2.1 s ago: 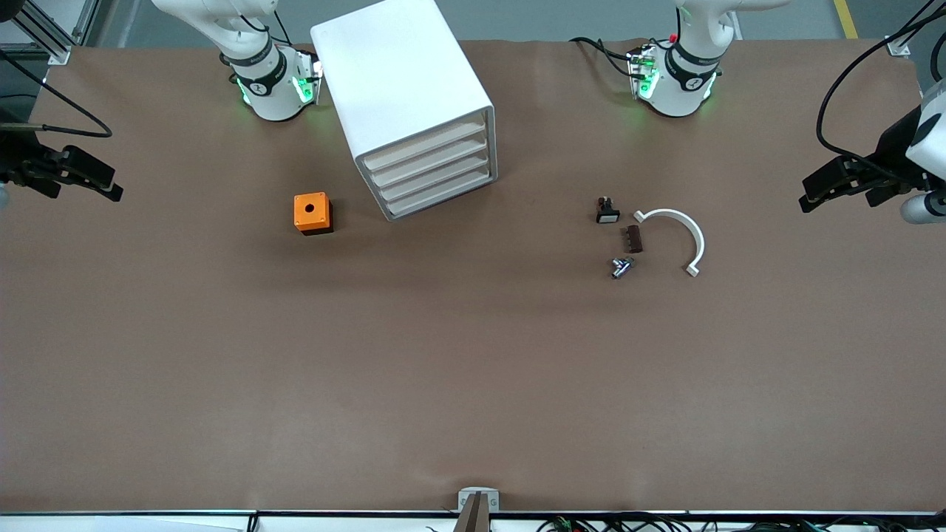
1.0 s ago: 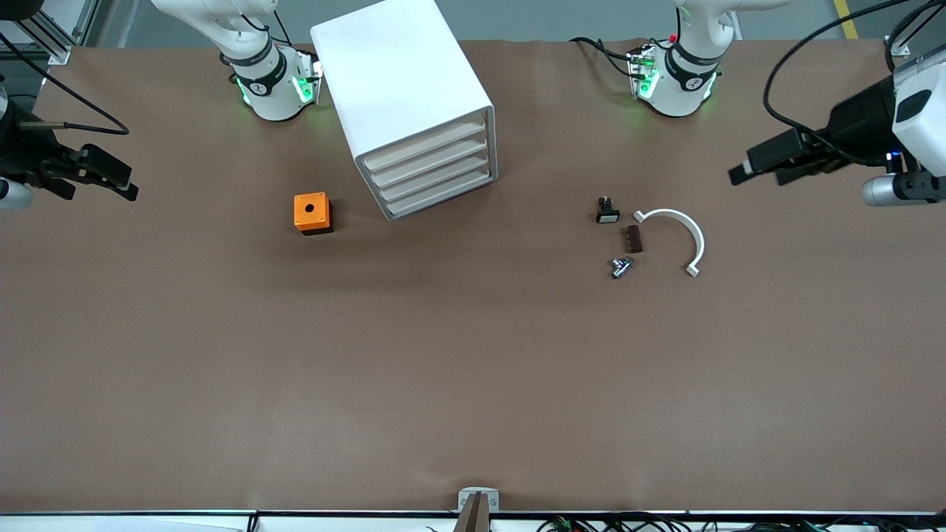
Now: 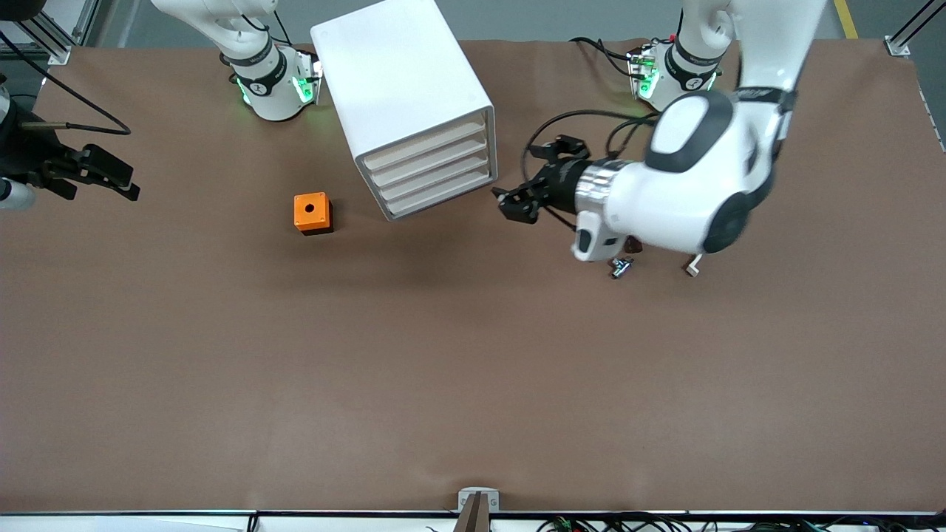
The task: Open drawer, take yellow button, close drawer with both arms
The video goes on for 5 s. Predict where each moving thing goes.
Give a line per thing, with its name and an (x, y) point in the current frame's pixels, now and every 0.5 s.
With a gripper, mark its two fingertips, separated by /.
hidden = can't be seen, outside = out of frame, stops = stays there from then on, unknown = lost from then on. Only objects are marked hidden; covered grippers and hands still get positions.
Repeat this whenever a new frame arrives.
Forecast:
white cabinet drawer: (402, 81) (402, 81) (402, 81) (402, 81) (402, 81) (402, 81) (402, 81) (402, 81) (402, 81) (404, 87) (416, 114)
robot's left gripper: (494, 191)/(527, 152) (485, 191)/(505, 144) (498, 181)/(508, 141) (502, 185)/(513, 146) (493, 173)/(504, 135) (477, 155)/(488, 118) (475, 156)/(477, 130) (467, 144)/(467, 126) (460, 127)/(459, 119) (460, 128)/(460, 124) (476, 153)/(476, 149)
robot's right gripper: (77, 194)/(135, 195) (79, 194)/(137, 195) (81, 194)/(139, 194) (84, 194)/(142, 194) (84, 194)/(142, 194) (83, 194)/(142, 194) (83, 194)/(142, 194) (74, 194)/(132, 195) (79, 223)/(138, 224) (99, 244)/(154, 245) (126, 237)/(174, 248)

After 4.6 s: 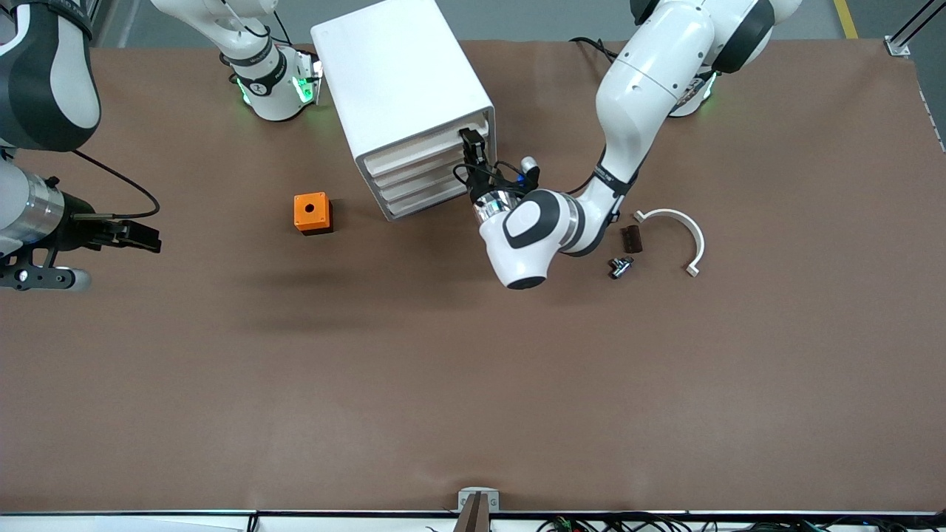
white cabinet drawer: (405, 89) (419, 121) (429, 143) (433, 152) stops
yellow push button: hidden (451, 148) (458, 164) (463, 173) (463, 173) (463, 173) (461, 174) (448, 179) (332, 239) (239, 290) (173, 326)
robot's left gripper: (462, 131)/(462, 127) (479, 158)/(479, 154) (491, 177)/(491, 172) (501, 189)/(501, 182) (497, 218)/(512, 185) (515, 246)/(542, 209) (542, 288)/(569, 252) (558, 307)/(583, 270) stops
robot's right gripper: (102, 244)/(156, 246) (136, 235)/(183, 248) (259, 210)/(300, 236) (364, 185)/(397, 216) (425, 173)/(455, 204) (450, 163)/(478, 194) (461, 166)/(477, 183) (452, 167)/(463, 177) (340, 221)/(356, 229) (222, 285)/(238, 288) (168, 311)/(183, 313)

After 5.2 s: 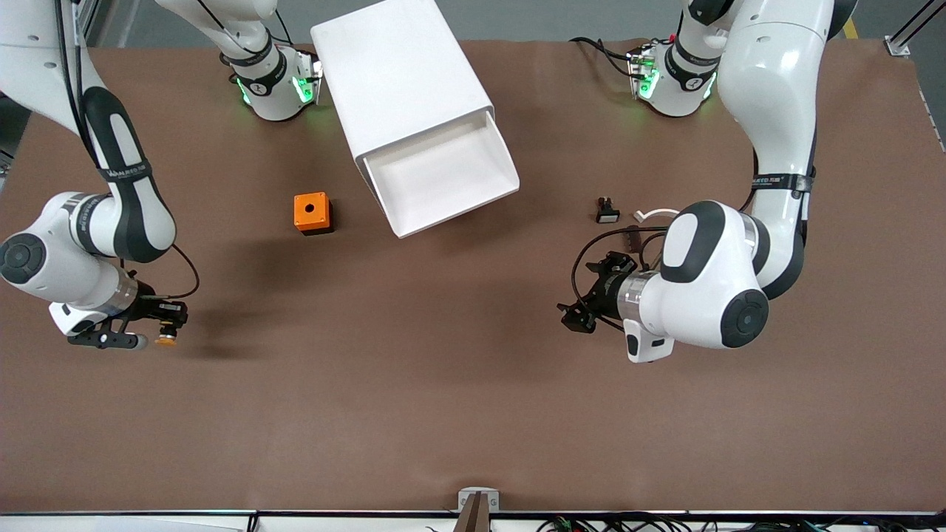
white cabinet drawer: (433, 152) (433, 152) (433, 152) (433, 152) (433, 152) (433, 152) (433, 152) (432, 151) (419, 122) (404, 87) (402, 81)
robot's left gripper: (561, 306)/(587, 269) (556, 304)/(583, 267) (531, 287)/(560, 252) (509, 272)/(542, 241) (476, 255)/(515, 231) (447, 242)/(489, 224) (443, 255)/(484, 238) (436, 238)/(477, 224) (419, 203)/(460, 191) (408, 181)/(448, 169) (402, 168)/(440, 155)
robot's right gripper: (167, 317)/(181, 318) (176, 329)/(189, 330) (173, 330)/(194, 332) (157, 324)/(196, 326) (146, 301)/(191, 300) (141, 260)/(192, 260) (124, 263)/(176, 267) (118, 259)/(168, 264) (109, 238)/(161, 243) (104, 221)/(157, 225) (98, 211)/(154, 216)

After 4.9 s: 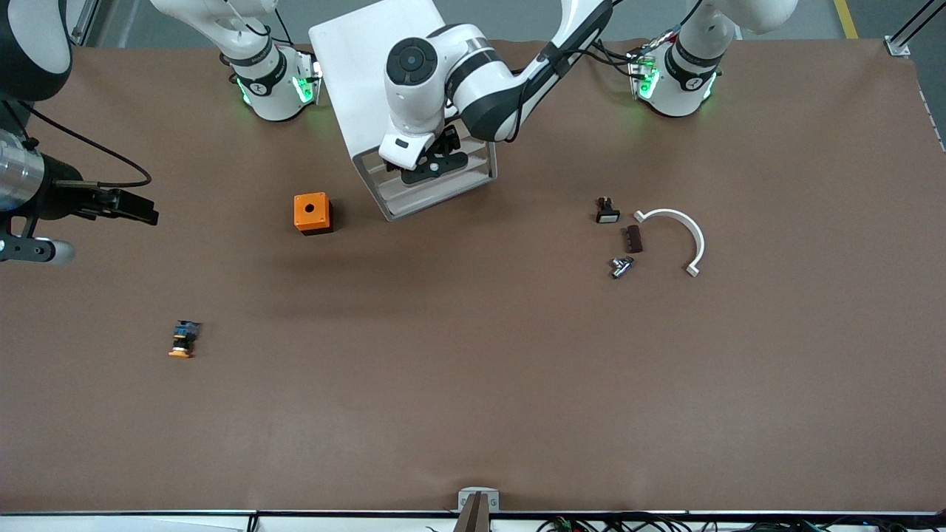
robot's left gripper: (402, 169)/(441, 156) (402, 169)/(441, 155) (415, 202)/(456, 184) (502, 185)/(550, 169) (622, 194)/(673, 180) (696, 192)/(745, 184) (731, 187)/(782, 179) (777, 187)/(835, 181) (794, 206)/(854, 199) (802, 215)/(863, 208) (804, 215)/(865, 208)
robot's right gripper: (97, 213)/(153, 218) (90, 202)/(146, 207) (66, 190)/(124, 196) (77, 189)/(134, 194) (78, 186)/(135, 190) (70, 194)/(130, 193) stops

